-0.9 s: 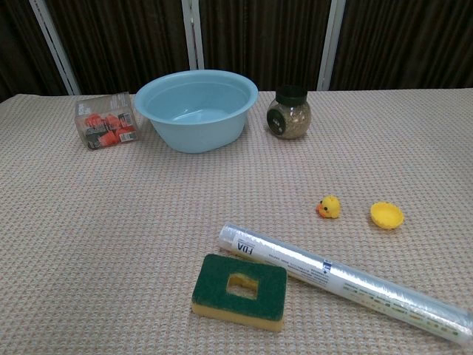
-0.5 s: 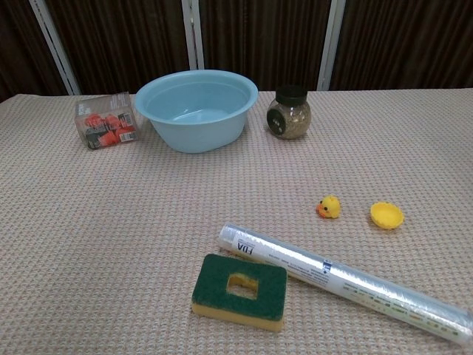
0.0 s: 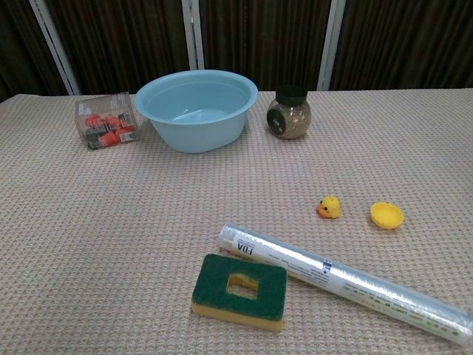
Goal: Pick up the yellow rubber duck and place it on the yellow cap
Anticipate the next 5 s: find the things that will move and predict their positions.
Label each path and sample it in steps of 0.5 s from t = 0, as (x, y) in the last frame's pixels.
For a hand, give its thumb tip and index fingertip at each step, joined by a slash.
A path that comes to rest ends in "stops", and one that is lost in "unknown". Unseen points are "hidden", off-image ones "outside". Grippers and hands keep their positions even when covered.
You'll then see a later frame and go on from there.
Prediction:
yellow rubber duck: (329, 207) (329, 207) (329, 207) (329, 207) (329, 207) (327, 209) (341, 190) (366, 179) (388, 194) (386, 203) (387, 210)
robot hand: outside outside (410, 183)/(395, 144) (354, 208)/(345, 176) (333, 218)/(328, 192) (329, 221)/(325, 198) (341, 203)/(338, 180) (366, 191)/(363, 169) (387, 206)/(385, 184) (387, 215)/(383, 193) (391, 216)/(380, 185)

